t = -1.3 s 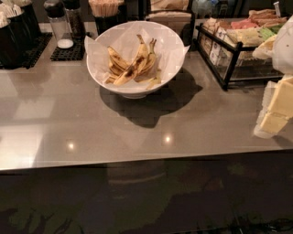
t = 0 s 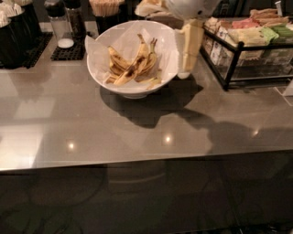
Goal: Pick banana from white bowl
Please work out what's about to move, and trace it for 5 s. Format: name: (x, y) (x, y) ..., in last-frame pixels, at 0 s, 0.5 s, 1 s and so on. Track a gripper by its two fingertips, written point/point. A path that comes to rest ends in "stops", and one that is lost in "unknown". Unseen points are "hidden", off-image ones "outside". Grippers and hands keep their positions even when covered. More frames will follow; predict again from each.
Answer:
spotted yellow banana: (135, 65) (135, 65) (135, 65) (135, 65) (135, 65) (135, 65) (135, 65) (135, 65) (134, 67) (132, 69) (130, 70)
robot gripper: (183, 76)/(136, 13) (179, 72)/(135, 4) (176, 75)/(131, 13) (163, 71)/(123, 16) (155, 70)/(119, 17) (147, 73)/(115, 20) (138, 79)/(108, 28) (136, 80)/(108, 31) (137, 82)/(111, 44) (135, 85)/(112, 61) (128, 88)/(111, 67)

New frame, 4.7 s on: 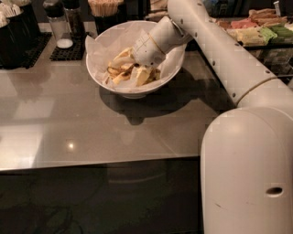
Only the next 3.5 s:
spotted yellow banana: (131, 69) (130, 70) (128, 69) (127, 66) (126, 63) (126, 60) (116, 70) (107, 88)
robot gripper: (132, 86)/(111, 65) (127, 88)/(111, 67) (125, 83)/(114, 65) (123, 78)/(117, 62) (123, 76)/(117, 59) (122, 74)/(117, 56) (111, 86)/(106, 64) (97, 102)/(94, 81)

